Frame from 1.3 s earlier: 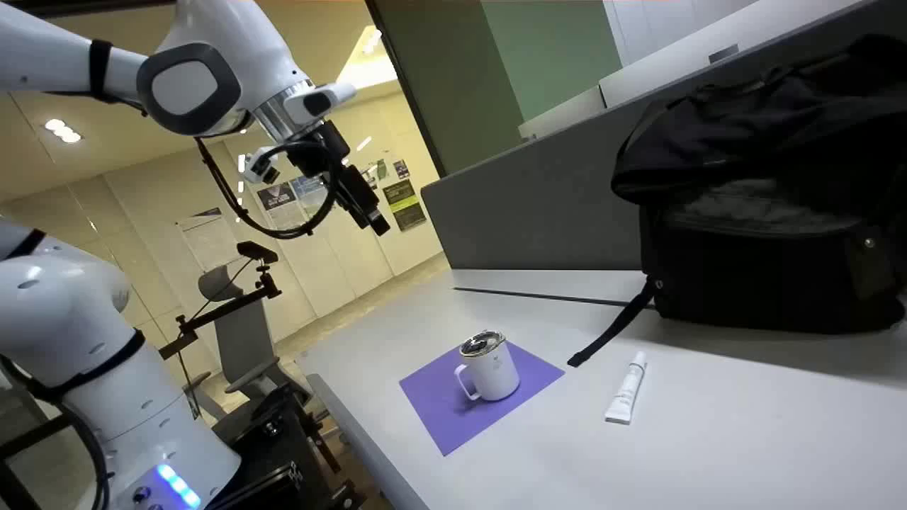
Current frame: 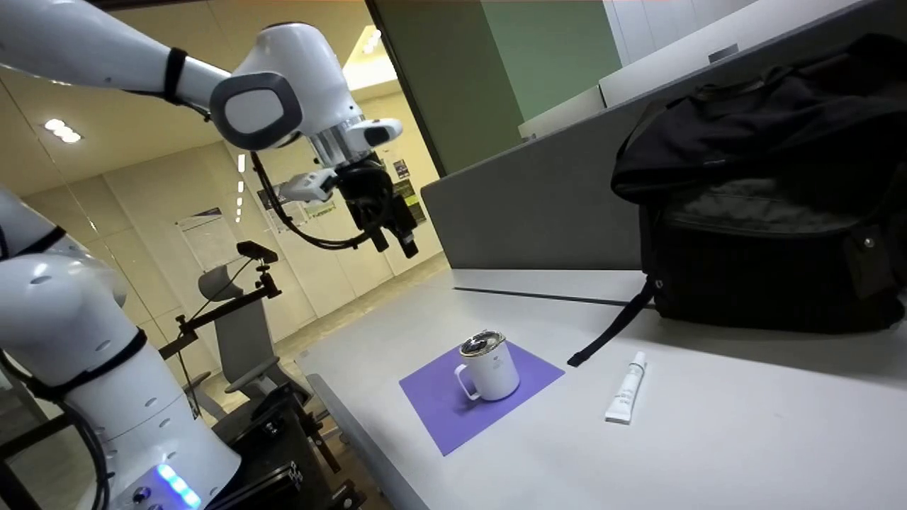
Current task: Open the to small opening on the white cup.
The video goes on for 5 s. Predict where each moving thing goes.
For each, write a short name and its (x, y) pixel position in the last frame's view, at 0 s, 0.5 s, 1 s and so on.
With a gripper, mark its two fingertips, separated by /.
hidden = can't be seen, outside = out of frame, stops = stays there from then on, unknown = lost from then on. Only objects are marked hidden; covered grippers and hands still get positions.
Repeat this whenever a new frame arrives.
gripper: (413, 254)/(386, 250) (464, 276)/(429, 282) (483, 287)/(445, 300) (483, 286)/(445, 299) (490, 285)/(470, 293) (482, 292)/(481, 292) (478, 296)/(478, 296) (478, 298)/(478, 298) (477, 316)/(476, 316) (480, 338)/(479, 338) (490, 341)/(489, 341)

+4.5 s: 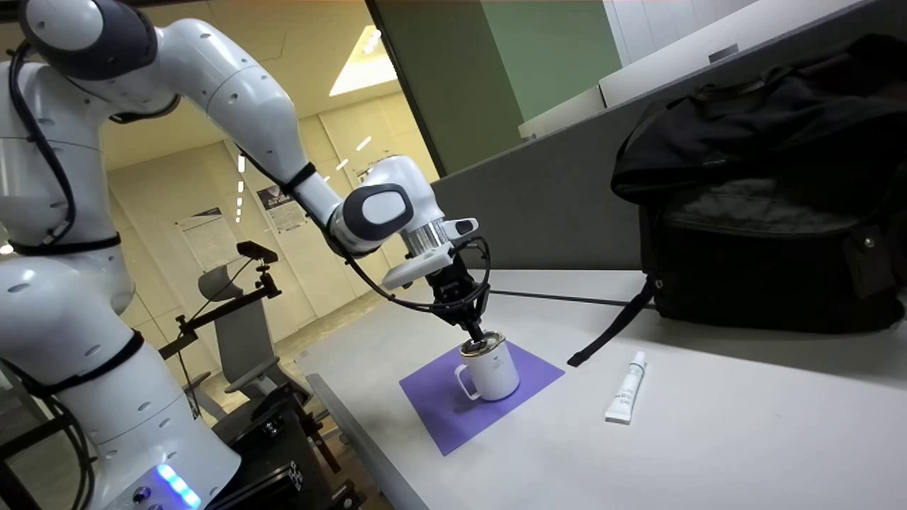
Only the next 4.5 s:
gripper: (480, 339)/(480, 339) (490, 340)/(490, 340) (487, 342)/(487, 342) (485, 343)/(484, 343) (484, 343)/(483, 343) (482, 340)/(481, 340) (472, 316)/(472, 316) (465, 299)/(450, 301) (471, 273)/(437, 283) (473, 267)/(434, 279)

